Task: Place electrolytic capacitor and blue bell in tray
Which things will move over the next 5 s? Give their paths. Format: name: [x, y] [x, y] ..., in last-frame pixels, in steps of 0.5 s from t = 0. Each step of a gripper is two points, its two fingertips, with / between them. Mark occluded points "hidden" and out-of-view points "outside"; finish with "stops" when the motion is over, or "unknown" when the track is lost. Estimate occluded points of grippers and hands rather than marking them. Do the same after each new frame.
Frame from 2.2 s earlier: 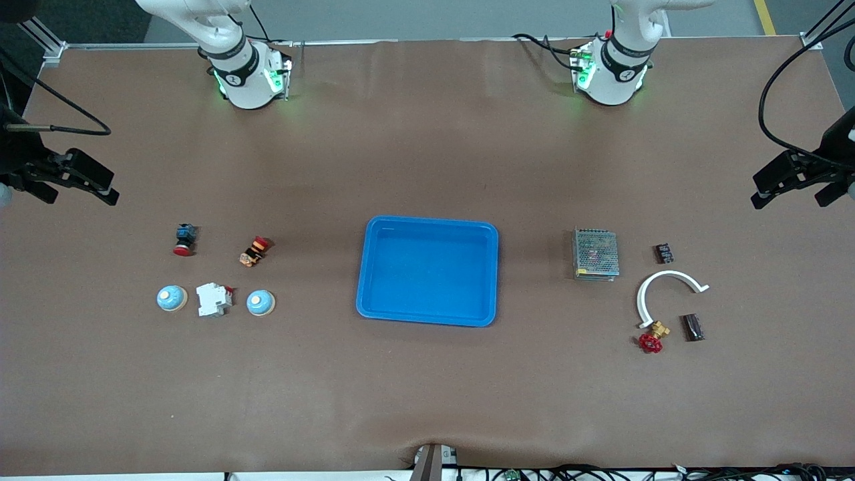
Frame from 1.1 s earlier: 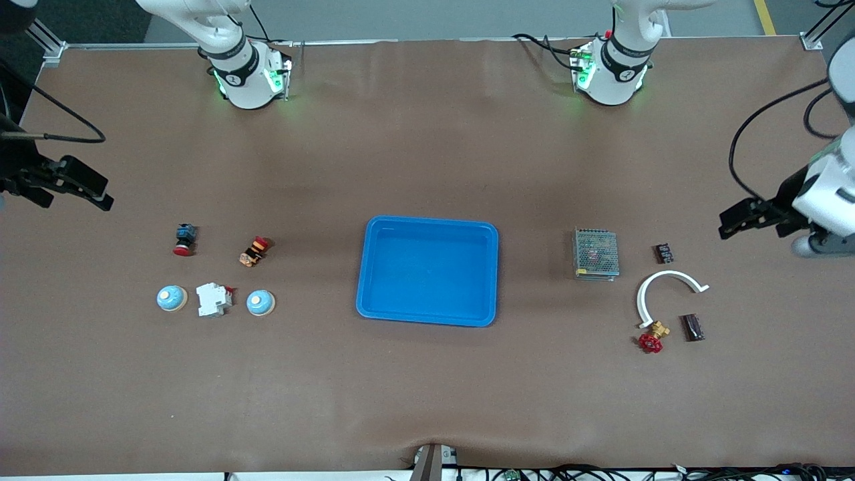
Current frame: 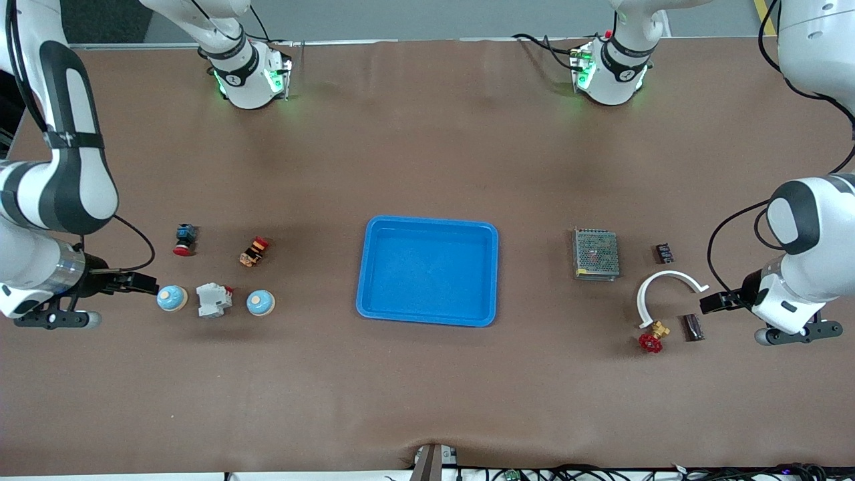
blue bell: [171, 298] [171, 298] [171, 298] [171, 298] [171, 298] [171, 298] [171, 298] [168, 299] [167, 303] [188, 307] [261, 300]
long black electrolytic capacitor: [693, 327] [693, 327] [693, 327] [693, 327] [693, 327] [693, 327] [692, 328] [691, 329] [693, 328] [688, 324] [626, 306]
robot's left gripper: [704, 310]/[744, 303] [693, 318]/[731, 312] [700, 326]/[738, 319] [679, 325]/[712, 317] [679, 330]/[712, 321] [675, 331]/[708, 323] [677, 333]/[704, 326] [683, 333]/[694, 330] [686, 338]/[698, 335] [688, 328]/[701, 324] [619, 308]/[632, 301]
robot's right gripper: [116, 290]/[156, 290] [134, 298]/[172, 298] [146, 303]/[181, 303] [150, 302]/[184, 302] [152, 303]/[186, 302] [150, 303]/[184, 302] [152, 303]/[186, 302] [159, 304]/[183, 303] [146, 308]/[172, 307] [178, 313]/[205, 316] [247, 302]/[272, 310]

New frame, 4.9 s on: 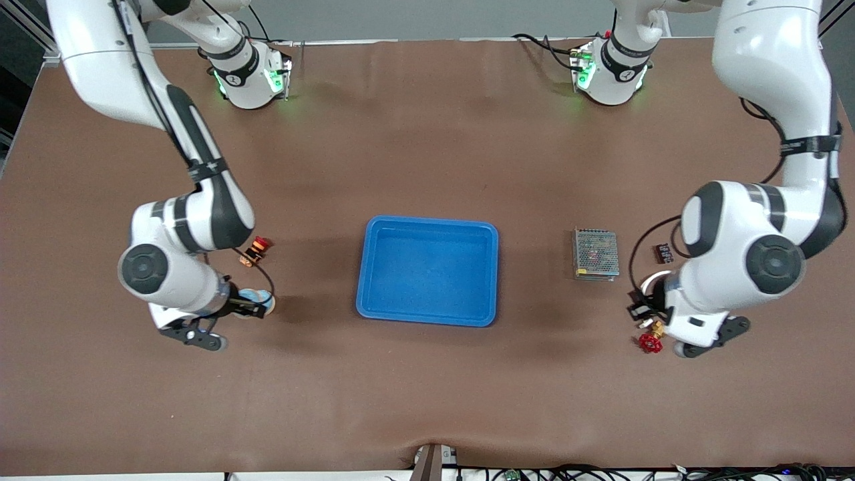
blue bell: [250, 302] [306, 291] [339, 290] [371, 289] [387, 287] stops
long black electrolytic capacitor: [640, 309] [568, 294] hidden hidden hidden hidden hidden [466, 263] stops
robot's left gripper: [634, 310]/[647, 304] [565, 295]/[577, 287] [501, 270]/[513, 263] [474, 267]/[485, 260] [467, 273]/[476, 264] [460, 271]/[467, 262] [461, 270]/[469, 260] [461, 278]/[481, 254] [502, 275]/[533, 250] [614, 274]/[655, 255] [708, 260]/[754, 249]
robot's right gripper: [233, 305]/[258, 313] [294, 291]/[317, 303] [348, 287]/[368, 301] [368, 286]/[387, 301] [376, 281]/[395, 296] [378, 280]/[397, 295] [380, 280]/[399, 295] [378, 276]/[404, 296] [377, 273]/[404, 294] [366, 275]/[394, 296] [338, 287]/[370, 305]

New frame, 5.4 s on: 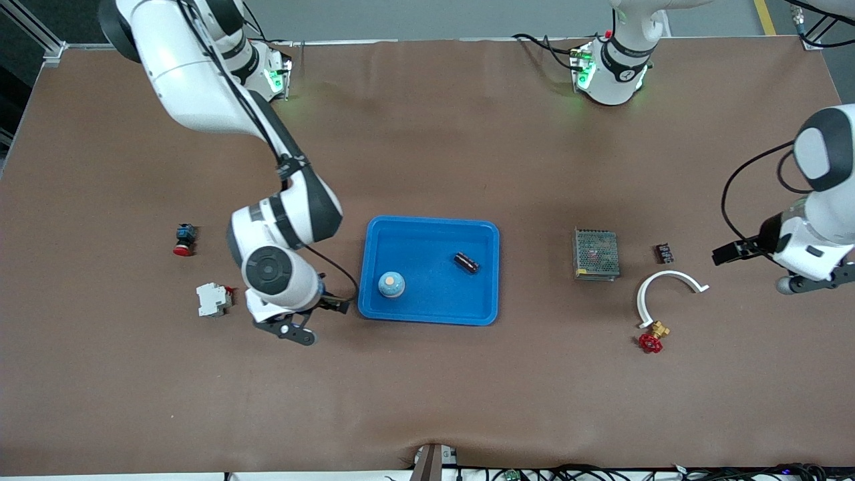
blue bell: hidden [261, 302] [261, 302] [261, 302] [261, 302] [261, 302] [261, 302] [261, 302] [262, 302] [262, 302] [281, 293]
short black electrolytic capacitor: [664, 253] [664, 253] [664, 253] [664, 253] [664, 253] [661, 254] [661, 256] [659, 259] [632, 271] [557, 293] [499, 302]
robot's left gripper: [717, 261]/[758, 251] [689, 252]/[725, 243] [675, 250]/[709, 242] [657, 259]/[689, 251] [650, 260]/[682, 252] [647, 261]/[668, 257] [652, 262]/[664, 260] [658, 263]/[670, 260] [629, 274]/[642, 268] [550, 296]/[560, 286] [492, 305]/[500, 294]
robot's right gripper: [302, 293]/[338, 306] [248, 305]/[287, 310] [243, 302]/[279, 305] [240, 306]/[276, 308] [240, 305]/[275, 307] [243, 302]/[277, 303] [243, 302]/[278, 304] [245, 303]/[279, 305] [246, 304]/[277, 306] [251, 306]/[275, 307] [266, 295]/[289, 299]

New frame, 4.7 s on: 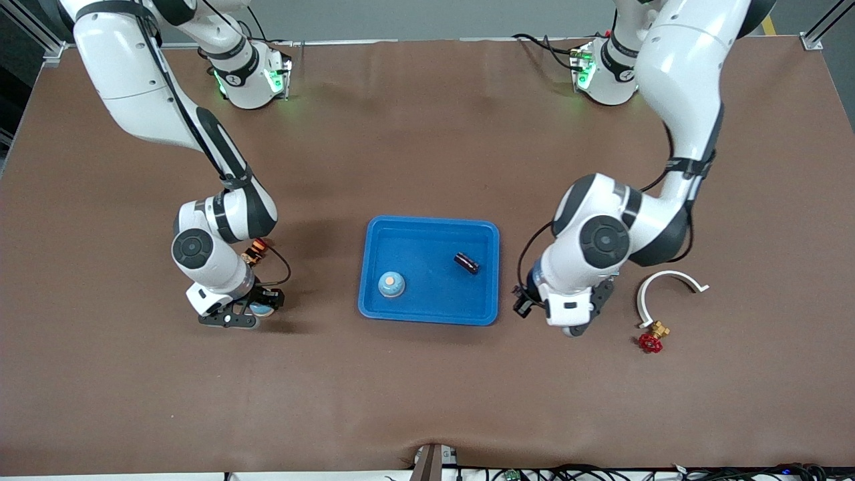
blue bell: [262, 302] [293, 287] [329, 267] [361, 246] [374, 239] [386, 233] [386, 237] [389, 242] stops
short black electrolytic capacitor: [524, 302] [484, 302] [477, 305] [473, 302] [473, 297] [473, 293] stops
robot's left gripper: [522, 303]/[531, 292] [482, 306]/[489, 295] [473, 310]/[480, 300] [470, 306]/[477, 296] [468, 304]/[475, 294] [468, 314]/[484, 291] [486, 319]/[507, 289] [547, 312]/[573, 281] [636, 308]/[667, 280] [727, 289]/[762, 276] [718, 265]/[765, 261]
robot's right gripper: [252, 305]/[275, 306] [282, 288]/[305, 293] [323, 263]/[345, 271] [352, 242]/[373, 252] [374, 226]/[395, 236] [376, 226]/[397, 236] [379, 231]/[399, 241] [380, 237]/[400, 248] [382, 241]/[401, 252] stops

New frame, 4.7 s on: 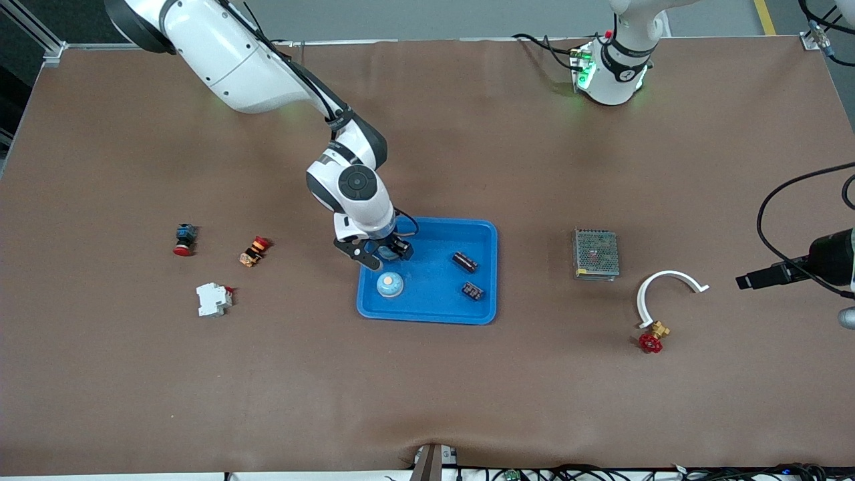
robot's left gripper: [740, 283]/[778, 273] [692, 259]/[744, 256] [707, 253]/[763, 251] [707, 230]/[763, 230] [710, 222]/[766, 222] [708, 227]/[763, 227] [711, 229]/[767, 229] stops
robot's right gripper: [378, 242]/[402, 256] [378, 240]/[406, 256] [380, 238]/[410, 255] [334, 266]/[369, 279] [247, 308]/[284, 317] [207, 319]/[246, 324] [153, 311]/[195, 311] [95, 279]/[143, 278] [71, 243]/[123, 245] [63, 218]/[115, 222] [49, 197]/[103, 202]

